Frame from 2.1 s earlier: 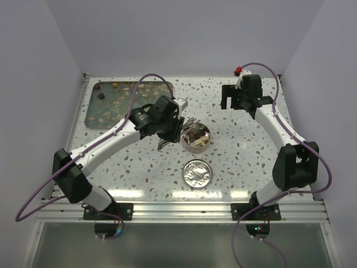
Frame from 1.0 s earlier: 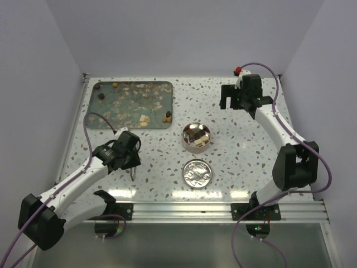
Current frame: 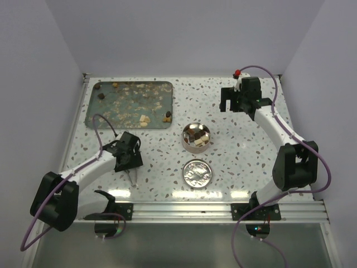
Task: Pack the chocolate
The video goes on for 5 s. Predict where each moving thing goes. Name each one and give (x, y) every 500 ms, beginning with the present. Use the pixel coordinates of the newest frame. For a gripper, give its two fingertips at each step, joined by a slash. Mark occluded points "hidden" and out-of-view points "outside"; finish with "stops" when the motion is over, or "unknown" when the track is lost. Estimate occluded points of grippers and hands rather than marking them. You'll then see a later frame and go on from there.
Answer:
round pink tin lid with silver underside: (197, 173) (197, 173) (197, 173) (197, 173) (197, 173) (195, 167) (189, 152) (182, 138) (178, 122) (172, 116) (170, 113)
robot's left gripper: (124, 168)/(138, 164) (119, 157)/(138, 152) (117, 110)/(138, 106) (127, 102)/(148, 100) (129, 104)/(149, 104) (130, 106)/(150, 106) (135, 108)/(155, 110) (149, 104)/(163, 108) (155, 112)/(166, 113) (157, 112)/(168, 112) (168, 116)/(170, 116)
robot's right gripper: (220, 107)/(238, 106) (221, 108)/(239, 106) (204, 138)/(221, 134) (208, 153)/(218, 151) (208, 167)/(215, 165) (208, 165)/(208, 165) (210, 164)/(210, 164) (197, 132)/(197, 132) (191, 116)/(191, 116) (186, 111)/(187, 111) (184, 108)/(185, 108)

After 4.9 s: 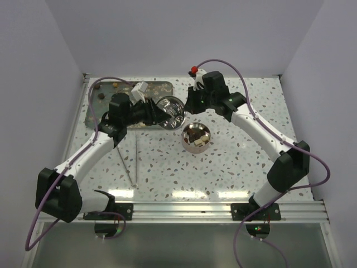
round pink tin lid with silver underside: (170, 113) (171, 114) (170, 118) (178, 117) (178, 118) (178, 118) (180, 118) (181, 118) (185, 121) (185, 119) (188, 110)
robot's left gripper: (167, 116)/(170, 116) (168, 117)/(169, 118) (163, 118)/(165, 119) (172, 113)/(173, 115) (171, 117)/(172, 119) (171, 117)/(173, 118) (175, 117)/(177, 119) (178, 117)/(179, 118) (184, 120)/(186, 123) (170, 116)/(187, 128) (158, 130)/(177, 141)
robot's right gripper: (184, 108)/(185, 108) (183, 110)/(192, 107) (190, 95)/(203, 94) (189, 105)/(200, 108) (188, 112)/(198, 116) (189, 104)/(198, 110) (188, 105)/(197, 111) (189, 110)/(199, 116) (194, 112)/(195, 113) (193, 110)/(194, 111) (197, 100)/(198, 101)

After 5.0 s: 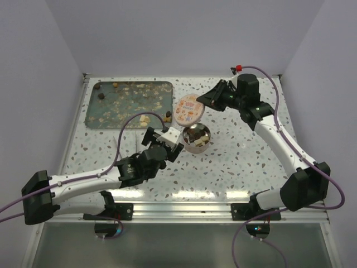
round pink tin lid with silver underside: (189, 109) (202, 124) (206, 132) (206, 133) (204, 134) (203, 136) (203, 136) (200, 133) (197, 134) stops
robot's left gripper: (155, 132)/(174, 142) (160, 129)/(176, 132) (177, 137)/(188, 137) (181, 138)/(191, 137) (180, 137)/(191, 135) (181, 134)/(193, 132) (180, 136)/(192, 134) (180, 137)/(192, 135) (180, 137)/(192, 135) (179, 138)/(190, 136) (177, 139)/(188, 136)
robot's right gripper: (198, 99)/(200, 100) (211, 116)/(212, 117) (215, 123)/(216, 124) (215, 125)/(216, 127) (214, 127)/(215, 128) (213, 131)/(215, 133) (213, 130)/(216, 132) (211, 128)/(214, 130) (207, 130)/(210, 132) stops

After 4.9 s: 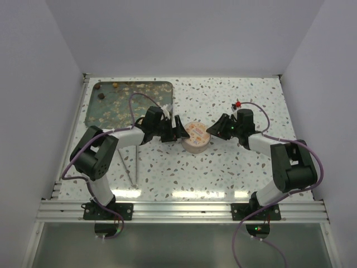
robot's left gripper: (177, 139)/(189, 136) (177, 139)/(188, 136) (178, 141)/(188, 137) (179, 142)/(188, 137) (179, 142)/(188, 137) (179, 142)/(188, 137) (178, 143)/(187, 138) (177, 142)/(188, 137) (159, 127)/(175, 124) (103, 105)/(121, 97) (93, 100)/(113, 93)
robot's right gripper: (207, 130)/(211, 132) (205, 130)/(210, 132) (204, 131)/(210, 132) (204, 130)/(210, 131) (201, 129)/(208, 129) (194, 124)/(201, 123) (188, 127)/(194, 126) (187, 128)/(193, 127) (184, 118)/(196, 115) (227, 107)/(242, 109) (242, 103)/(258, 106)

